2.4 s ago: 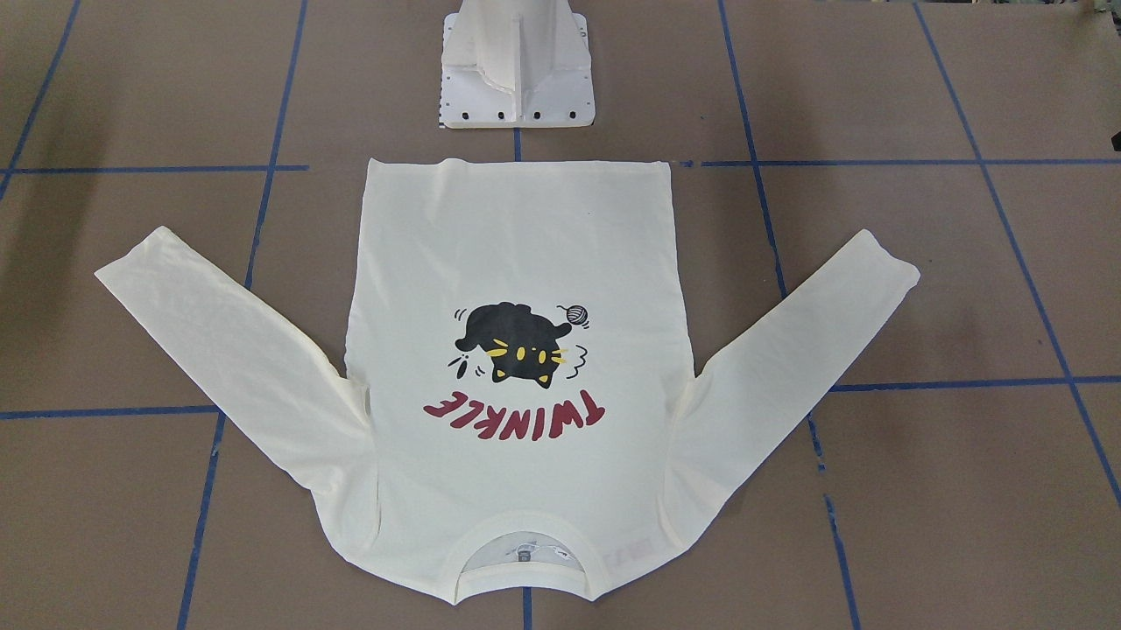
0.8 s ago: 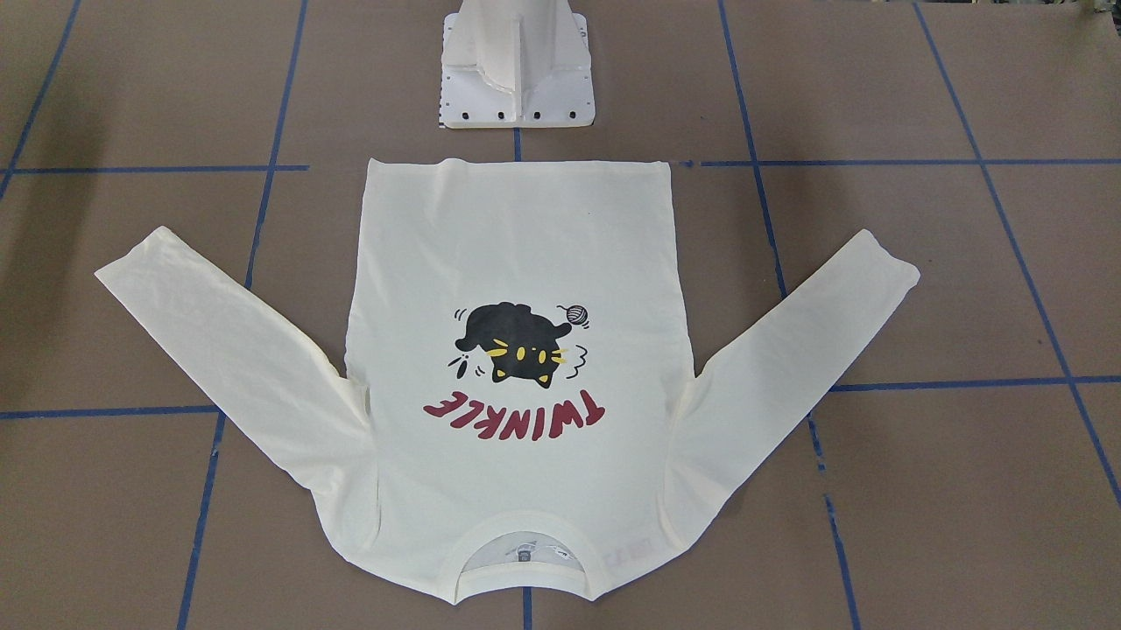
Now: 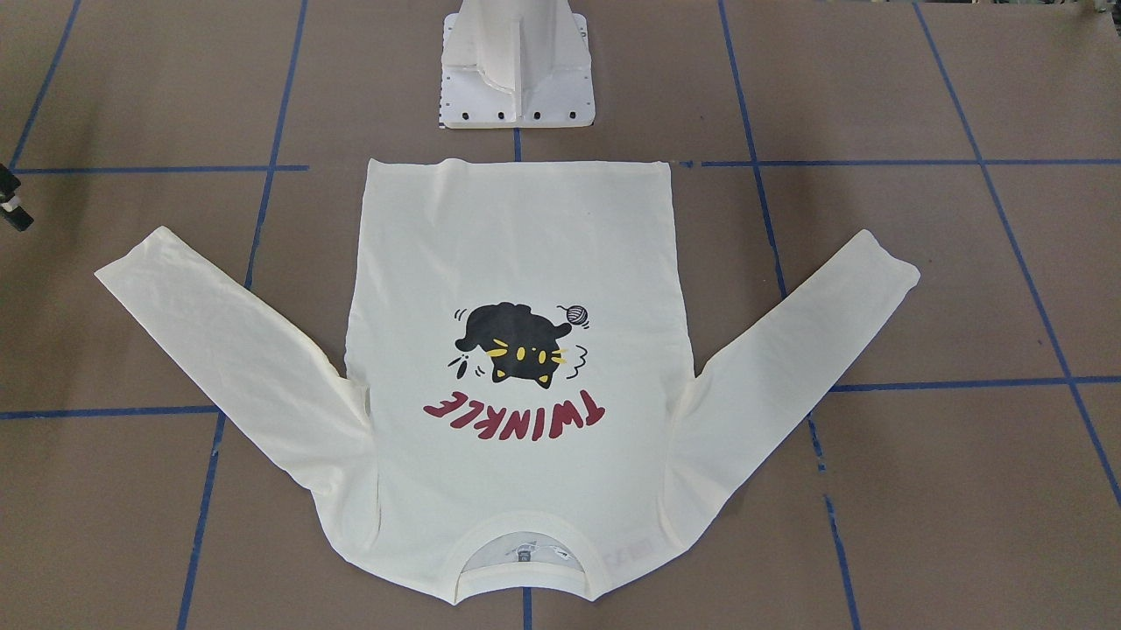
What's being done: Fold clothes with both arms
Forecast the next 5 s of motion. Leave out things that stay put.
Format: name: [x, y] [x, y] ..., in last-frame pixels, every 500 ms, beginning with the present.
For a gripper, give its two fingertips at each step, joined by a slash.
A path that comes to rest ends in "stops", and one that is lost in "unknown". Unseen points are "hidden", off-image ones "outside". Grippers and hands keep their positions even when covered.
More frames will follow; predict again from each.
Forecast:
cream long-sleeve shirt: [515, 380] [515, 380] [515, 380] [515, 380] [515, 380] [515, 380] [518, 380] [523, 380] [536, 383] [550, 385] [552, 385]
robot's right gripper: [30, 230]/outside [101, 264]/[58, 271] [118, 267]/[77, 273] [124, 270]/[87, 275] [123, 273]/[93, 277] [116, 279]/[115, 279] [131, 268]/[130, 268] [221, 281]/[220, 281] [389, 287]/[388, 287] [581, 344]/[580, 344] [679, 368]/[664, 366]

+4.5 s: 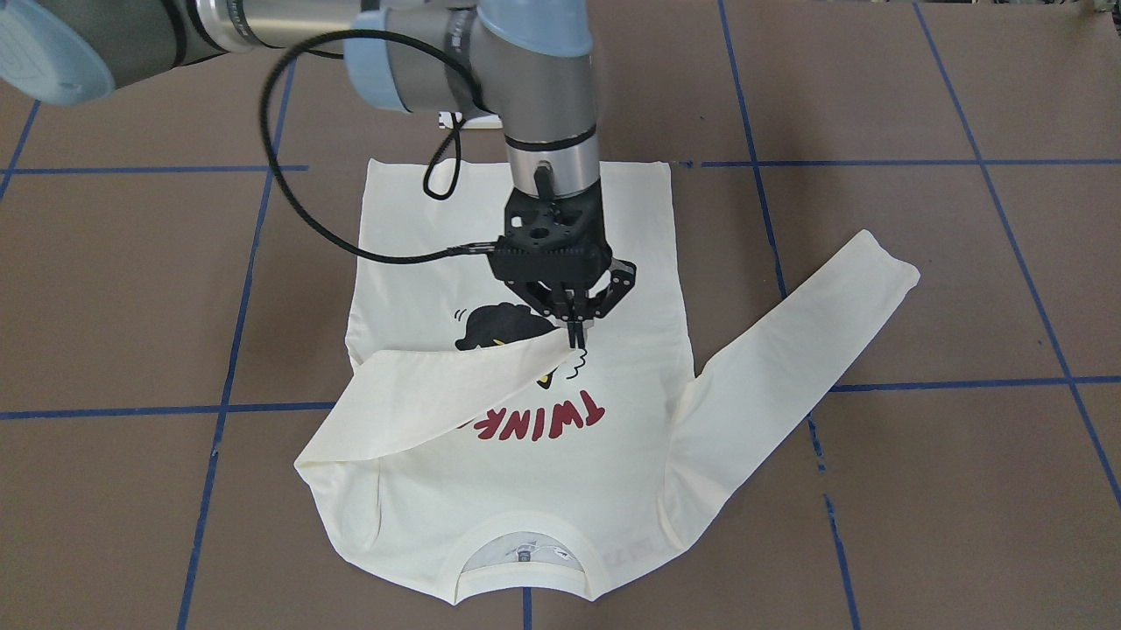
robot's left gripper: outside outside outside outside/[1082, 166] [1051, 200]/[989, 163] [953, 224]/[895, 200] [916, 234]/[861, 215] [894, 235]/[852, 221] [888, 238]/[848, 223] [880, 242]/[849, 231] [874, 243]/[855, 236]
robot's right gripper: [585, 346]/[584, 346] [681, 369]/[664, 366] [707, 375]/[632, 361] [515, 396]/[433, 388] [221, 356]/[131, 371] outside outside outside stops

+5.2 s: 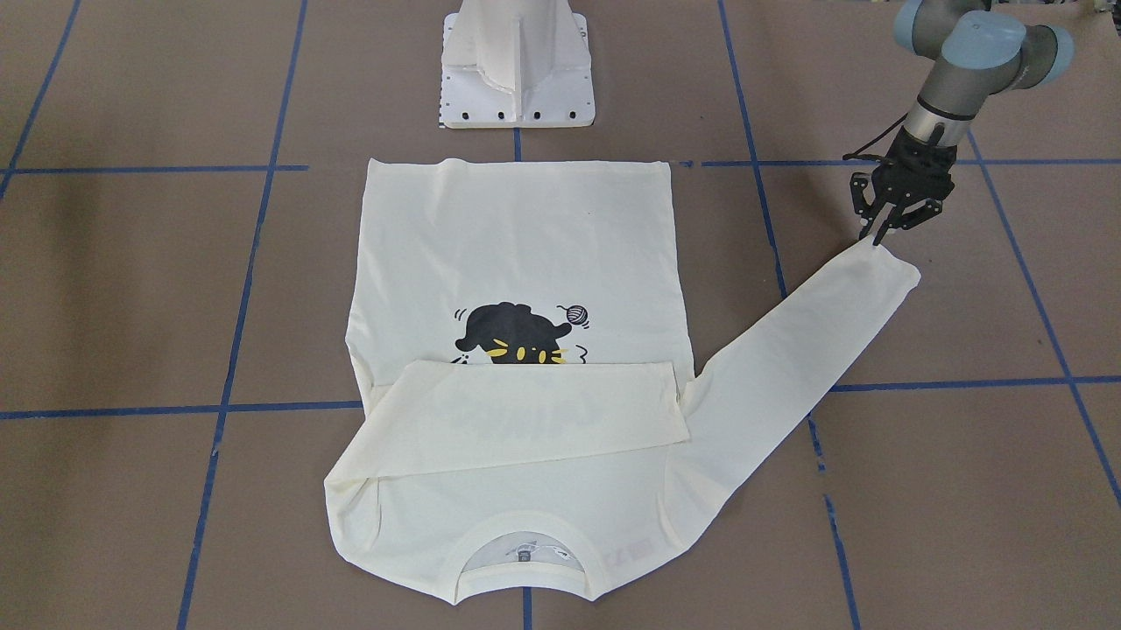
cream long-sleeve shirt: [554, 385] [551, 386] [547, 387] [536, 387] [524, 387] stops
robot's left gripper: [875, 244]/[859, 239] [878, 258]/[876, 257] [801, 324]/[799, 324] [630, 370]/[628, 370] [452, 358]/[450, 358] [416, 342]/[397, 341] [408, 332]/[341, 320] [520, 341]/[449, 315] [723, 343]/[650, 312] [842, 337]/[763, 302] [852, 335]/[773, 298]
robot's right gripper: outside outside outside outside outside outside outside [1, 264]/outside [245, 299]/[163, 317] [427, 346]/[351, 350] [501, 377]/[435, 373]

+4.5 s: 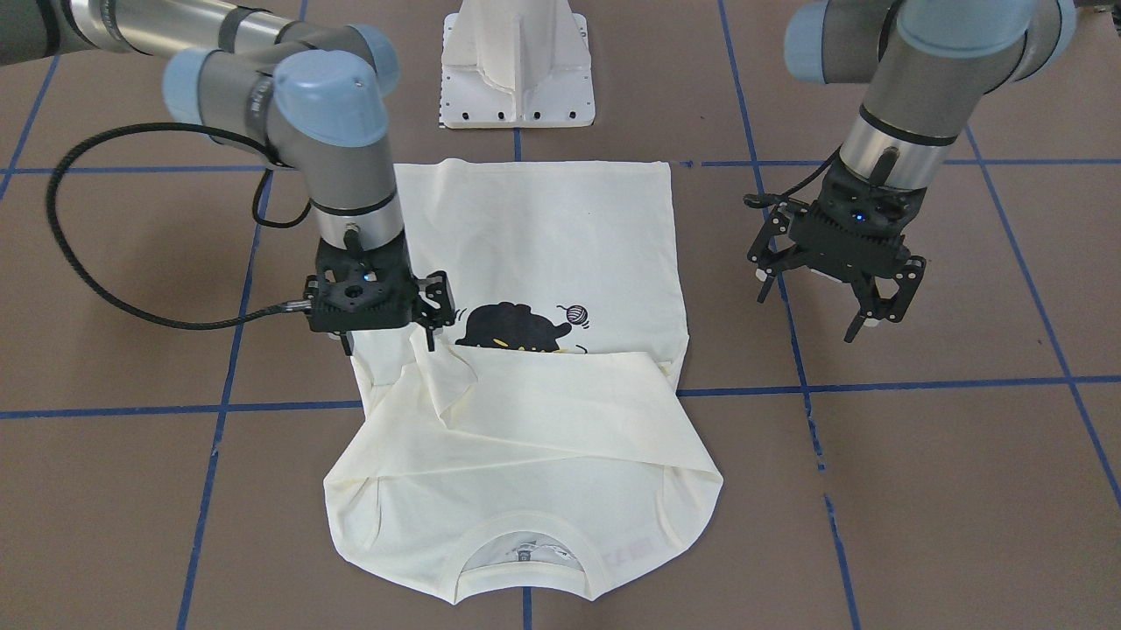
robot's left gripper: [842, 337]/[764, 301] [852, 335]/[773, 298] [852, 335]/[773, 299] [851, 335]/[773, 299] [852, 334]/[772, 299] [847, 330]/[767, 296] [844, 327]/[764, 293] [839, 325]/[759, 292] [759, 289]/[688, 265] [702, 227]/[641, 213] [677, 186]/[632, 182]
robot's right gripper: [430, 347]/[355, 351] [502, 377]/[436, 373] [499, 379]/[442, 375] [490, 380]/[444, 377] [463, 385]/[459, 385] [416, 401]/[414, 401] [358, 421]/[356, 422] [409, 409]/[349, 415] [389, 317]/[320, 322] [344, 210]/[287, 209] [333, 167]/[283, 165]

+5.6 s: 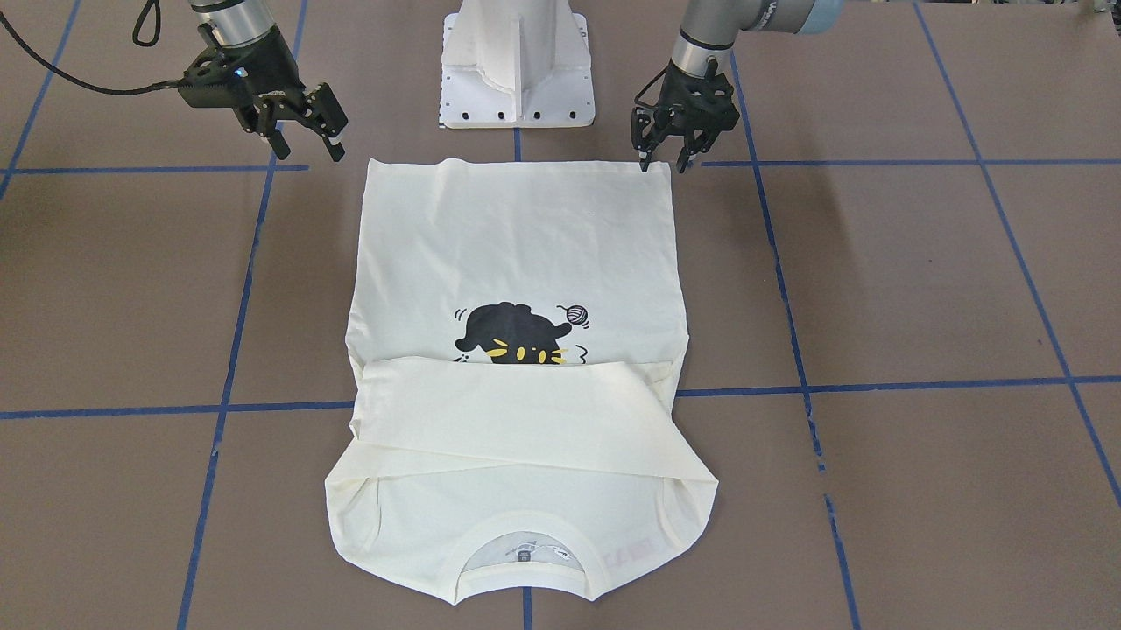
robot's left gripper: [677, 172]/[643, 171] [680, 176]/[650, 175] [675, 176]/[652, 175] [668, 173]/[652, 172] [659, 171]/[657, 171] [657, 169]/[655, 169] [649, 164]/[647, 164] [645, 162]/[643, 162] stops
robot's right gripper: [340, 160]/[289, 159] [341, 160]/[291, 158] [341, 160]/[291, 158] [341, 160]/[290, 158] [341, 160]/[290, 158] [361, 152]/[315, 150] [388, 160]/[349, 153] [387, 169]/[349, 161] [387, 170]/[353, 162] [377, 166]/[371, 165] [375, 163]/[375, 163]

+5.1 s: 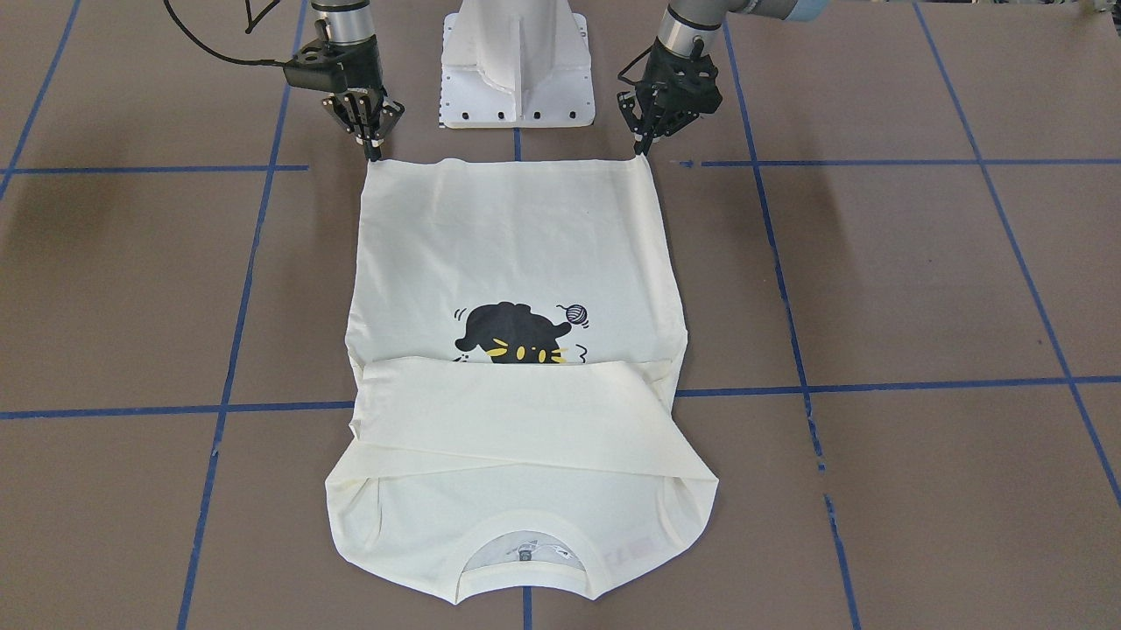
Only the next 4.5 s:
cream long-sleeve shirt: [520, 385] [519, 306] [521, 240] [525, 258] [529, 302] [531, 329] stops
robot's left gripper: [640, 155]/[639, 154] [644, 77]/[643, 77] [672, 9]/[670, 9] [700, 82]/[697, 82] [715, 190]/[713, 189] [718, 295]/[716, 295] [719, 360]/[717, 360] [707, 381]/[705, 381] [711, 364]/[678, 358] [712, 296]/[653, 278]
robot's right gripper: [375, 160]/[374, 160] [355, 84]/[354, 84] [326, 30]/[325, 30] [320, 67]/[320, 67] [337, 171]/[337, 171] [340, 294]/[340, 294] [341, 358]/[340, 358] [344, 370]/[341, 369] [371, 366]/[337, 358] [370, 342]/[303, 336]

